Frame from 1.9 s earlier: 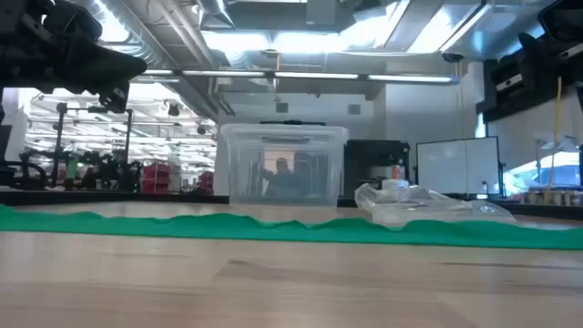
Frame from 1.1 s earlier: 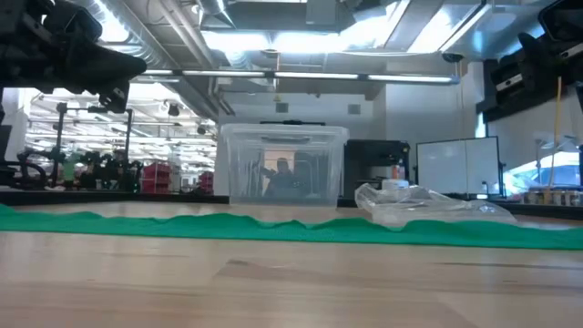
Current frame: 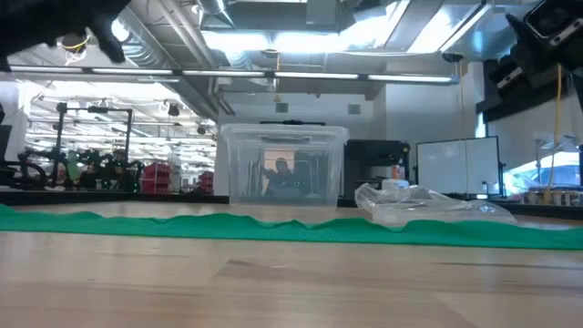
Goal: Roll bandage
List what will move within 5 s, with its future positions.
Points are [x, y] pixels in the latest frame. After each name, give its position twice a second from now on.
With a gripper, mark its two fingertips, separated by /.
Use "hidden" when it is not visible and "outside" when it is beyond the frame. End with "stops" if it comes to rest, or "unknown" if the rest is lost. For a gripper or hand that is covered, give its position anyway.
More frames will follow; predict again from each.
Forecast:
green bandage: [291, 230] [291, 230] [291, 230] [284, 225] [267, 215] [249, 204] [274, 192] [327, 180] [379, 168] [390, 169] [388, 168]
robot's left gripper: outside [135, 42]/[135, 42] outside outside outside [2, 160]/[5, 159] outside [315, 32]/[316, 31] [330, 61]/[330, 59] [326, 66]/[327, 64] [322, 69]/[323, 66]
robot's right gripper: outside/[506, 17] [498, 14]/[480, 37] [496, 51]/[480, 72] [495, 58]/[478, 79] [491, 67]/[466, 98] [484, 29]/[465, 55] outside/[449, 26] outside/[398, 4] [349, 21]/[343, 40] [342, 39]/[337, 50] [342, 51]/[341, 52]

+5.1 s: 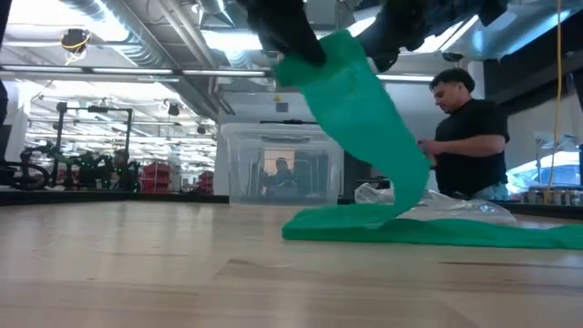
green bandage: [387, 168] [400, 195] [410, 218] [410, 218] [410, 217] [403, 186] [397, 174] [394, 169] [393, 169] [393, 169] [383, 166]
clear plastic bag: [430, 207] [430, 207] [430, 207] [429, 205] [425, 200] [355, 147] [331, 128] [310, 127] [305, 125] [302, 133] [294, 179]
robot's left gripper: [316, 60]/[317, 55] [285, 24]/[286, 20] [286, 89]/[288, 86] [279, 120]/[280, 113] [281, 146]/[282, 142] [322, 48]/[324, 41] [339, 55]/[340, 51] [338, 47]/[338, 43] [339, 47]/[337, 45] [343, 55]/[342, 54] [329, 26]/[329, 26]
robot's right gripper: [347, 49]/[347, 49] outside [436, 91]/[432, 100] [452, 169]/[455, 186] [439, 209]/[440, 213] [398, 80]/[395, 83] [388, 66]/[384, 71] [379, 67]/[375, 72] [373, 59]/[368, 64] [364, 56]/[360, 63] outside/[403, 26]

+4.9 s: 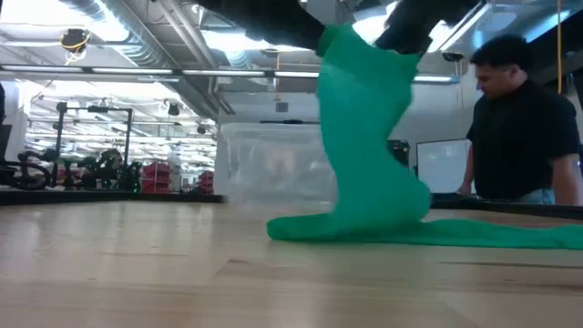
green bandage: [383, 165] [387, 169] [399, 169] [463, 165] [457, 165] [456, 146] [434, 130] [406, 123] [374, 122] [346, 121] [351, 117]
clear plastic bag: [293, 174] [298, 200] stops
robot's left gripper: [335, 42]/[335, 42] outside outside outside outside outside outside outside outside outside outside
robot's right gripper: [396, 18]/[384, 41] outside/[402, 16] outside outside outside outside outside outside outside outside outside

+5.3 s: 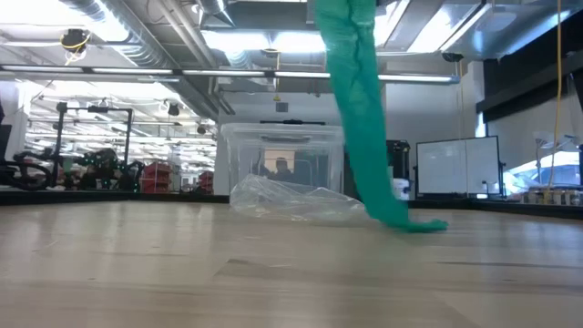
green bandage: [364, 111] [355, 98] [339, 84] [315, 67] [294, 32] [361, 73] [364, 127] [332, 149] [327, 145] [344, 125] [351, 117]
robot's left gripper: outside outside [291, 28]/[291, 28] [267, 48]/[267, 48] outside [234, 4]/[235, 4] outside outside outside outside outside
robot's right gripper: outside outside outside outside outside [374, 12]/[372, 25] [370, 67]/[370, 68] outside/[321, 7] outside outside outside

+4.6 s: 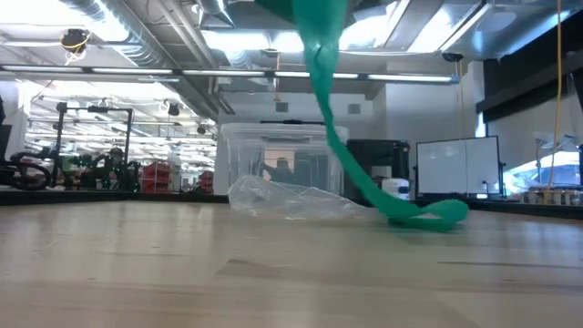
green bandage: [348, 120] [352, 116] [347, 113] [328, 113] [318, 114] [322, 114] [326, 114] [338, 119] [344, 115] [342, 105] [351, 102]
robot's left gripper: outside outside outside outside outside outside outside outside outside [241, 14]/[241, 14] [244, 29]/[244, 29]
robot's right gripper: outside outside outside outside outside outside outside/[319, 9] [311, 10]/[311, 11] outside outside outside

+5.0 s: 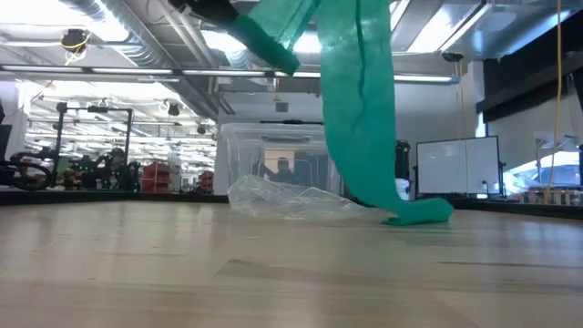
green bandage: [351, 102] [361, 106] [372, 120] [377, 132] [365, 134] [362, 133] [365, 134] [363, 151] [364, 156] [370, 138] [375, 107]
robot's left gripper: [244, 29]/[244, 29] [254, 15]/[254, 15] [255, 14]/[255, 14] [253, 15]/[253, 15] [253, 3]/[253, 4] outside outside outside outside outside [230, 62]/[230, 62]
robot's right gripper: outside outside/[346, 5] outside/[351, 10] [359, 18]/[356, 30] [330, 48]/[318, 71] [305, 45]/[290, 74] [323, 24]/[323, 25] [347, 92]/[342, 99] [330, 46]/[296, 81] [337, 42]/[335, 44] outside

